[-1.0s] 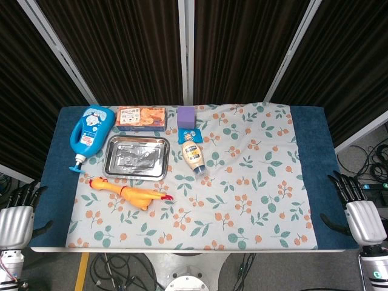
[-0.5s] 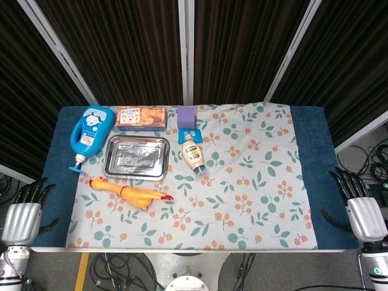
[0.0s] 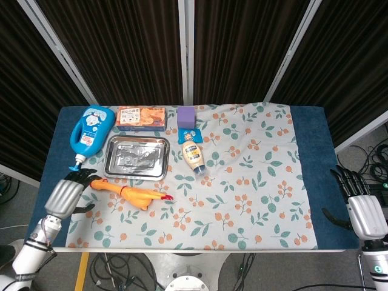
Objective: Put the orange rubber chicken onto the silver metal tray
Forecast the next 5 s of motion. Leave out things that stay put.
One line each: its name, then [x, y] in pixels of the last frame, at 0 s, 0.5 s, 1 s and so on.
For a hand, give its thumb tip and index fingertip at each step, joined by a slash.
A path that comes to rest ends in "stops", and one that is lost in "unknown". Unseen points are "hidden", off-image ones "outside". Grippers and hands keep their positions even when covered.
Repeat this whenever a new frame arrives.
orange rubber chicken: [132, 194] [132, 194] [132, 194] [134, 191] [143, 188] [158, 192] [172, 191] [177, 186] stops
left robot hand: [94, 205]/[101, 178] [111, 199]/[117, 177] [112, 197]/[116, 180] [113, 197]/[114, 185] [119, 199]/[120, 189] [134, 201]/[136, 191] [149, 198]/[151, 189] [154, 194]/[155, 185] stops
right robot hand: [323, 209]/[330, 170] [326, 209]/[333, 170] [326, 210]/[334, 171] [326, 211]/[335, 172] [311, 211]/[314, 173] [272, 212]/[260, 174] [235, 208]/[213, 176] [210, 203]/[185, 175] [202, 197]/[182, 173] [198, 196]/[182, 176] [198, 199]/[180, 174]

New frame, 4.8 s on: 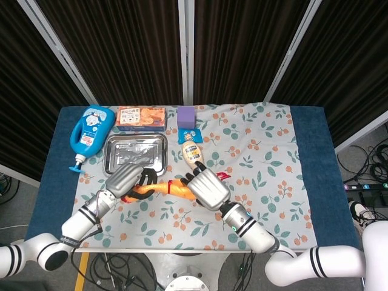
orange rubber chicken: [176, 188] [176, 185] [175, 183] [176, 187] [176, 189] [171, 183] [153, 168] [139, 154] [135, 155] [130, 158] [130, 158]
left robot hand: [153, 191]/[155, 182] [153, 191]/[154, 182] [153, 190]/[154, 181] [153, 190]/[155, 182] [153, 191]/[155, 182] [148, 189]/[149, 180] [134, 177]/[134, 169] [122, 164]/[121, 156] [121, 167]/[119, 149] [112, 170]/[107, 138] [100, 169]/[93, 134]
right robot hand: [197, 201]/[181, 180] [200, 196]/[177, 166] [204, 198]/[178, 164] [198, 202]/[179, 176] [196, 202]/[182, 181] [205, 197]/[189, 169] [233, 193]/[215, 153] [263, 190]/[251, 147] [273, 190]/[264, 146] [282, 189]/[278, 146] [292, 188]/[289, 147]

